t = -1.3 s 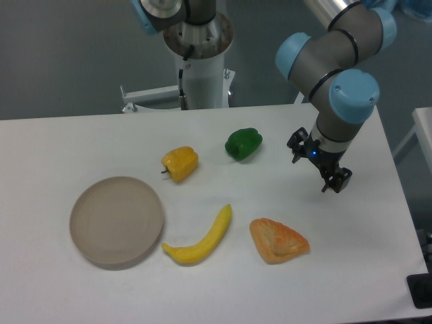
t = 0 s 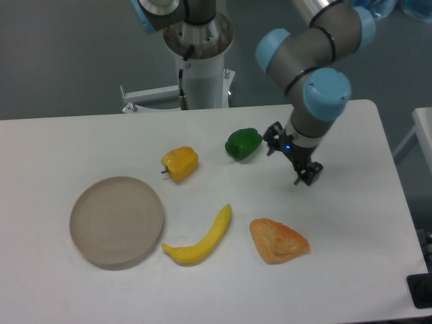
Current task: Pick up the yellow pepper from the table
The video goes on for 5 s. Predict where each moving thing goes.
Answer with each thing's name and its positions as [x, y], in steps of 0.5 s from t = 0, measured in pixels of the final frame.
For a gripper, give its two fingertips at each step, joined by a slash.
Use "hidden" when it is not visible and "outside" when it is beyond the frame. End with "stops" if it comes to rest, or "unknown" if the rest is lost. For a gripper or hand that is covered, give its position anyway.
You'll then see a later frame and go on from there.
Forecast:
yellow bell pepper: [180, 164] [180, 164] [180, 164] [180, 164] [179, 165] [182, 167] [201, 174] [239, 170] [263, 170] [266, 174] [266, 178]
gripper: [307, 185]/[281, 159] [234, 151]/[209, 128] [199, 165]/[174, 144] [199, 172]/[174, 152] [190, 170]/[166, 149] [183, 165]/[178, 160] [203, 176]/[202, 175] [249, 166]/[248, 165] [272, 170]/[270, 168] [271, 175]/[269, 173] [272, 179]/[270, 177]

